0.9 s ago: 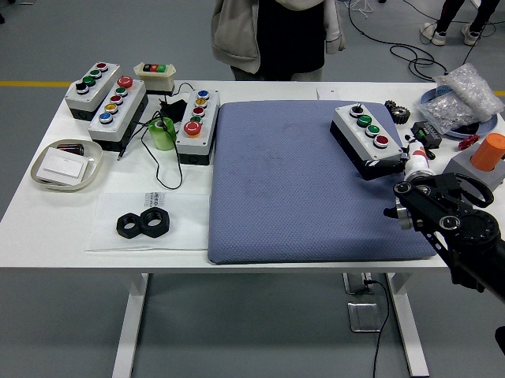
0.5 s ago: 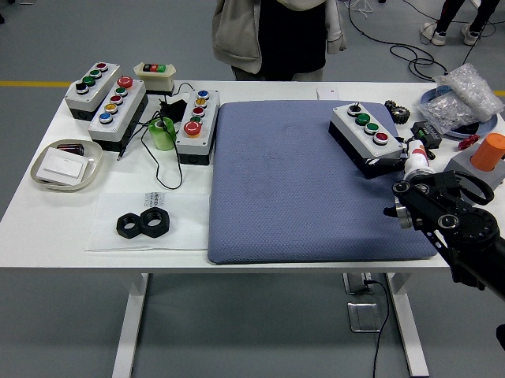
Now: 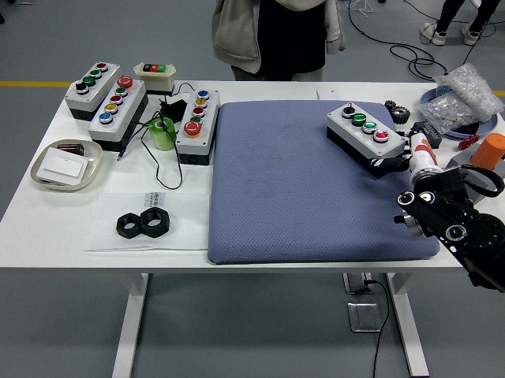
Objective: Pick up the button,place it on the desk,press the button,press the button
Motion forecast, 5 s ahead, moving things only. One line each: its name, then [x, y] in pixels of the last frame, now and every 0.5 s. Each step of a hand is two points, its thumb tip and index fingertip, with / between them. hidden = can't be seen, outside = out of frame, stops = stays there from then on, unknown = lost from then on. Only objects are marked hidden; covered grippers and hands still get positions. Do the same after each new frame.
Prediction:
grey four-button control box: [365, 138] [359, 141] [351, 149] [329, 166] [306, 187] [296, 202] [302, 204] [306, 203] stops
five-fingered robot hand: [372, 163]/[397, 133] [371, 158]/[393, 129] [370, 162]/[388, 132] [356, 177]/[367, 144] [340, 196]/[342, 160] [333, 211]/[329, 170] [337, 211]/[333, 163] [341, 196]/[338, 147] [353, 178]/[345, 133] [356, 186]/[340, 161] [350, 194]/[334, 181]

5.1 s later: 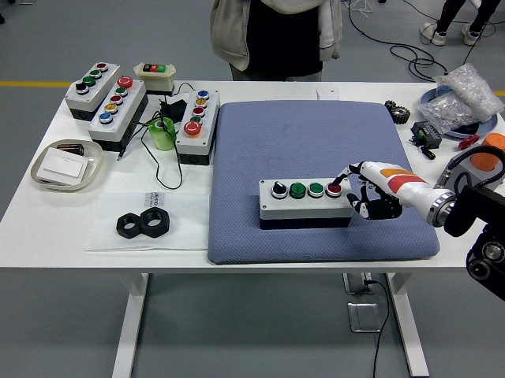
grey four-button control box: [306, 203] [307, 205] [306, 203] [306, 203] [306, 203] [305, 205] [306, 203] [306, 203] [331, 189] [371, 172] [376, 177]
five-fingered robot hand: [349, 196]/[333, 185] [350, 203]/[335, 191] [342, 190]/[325, 177] [328, 196]/[312, 188] [328, 201]/[313, 188] [327, 204]/[312, 190] [342, 164]/[327, 144] [383, 135]/[376, 110] [425, 125]/[432, 97] [439, 122]/[447, 101] [437, 121]/[449, 98]
human hand: outside outside outside outside outside outside outside [305, 112]/[310, 126] [339, 169]/[329, 195] [387, 147]/[352, 171] [392, 154]/[359, 177]

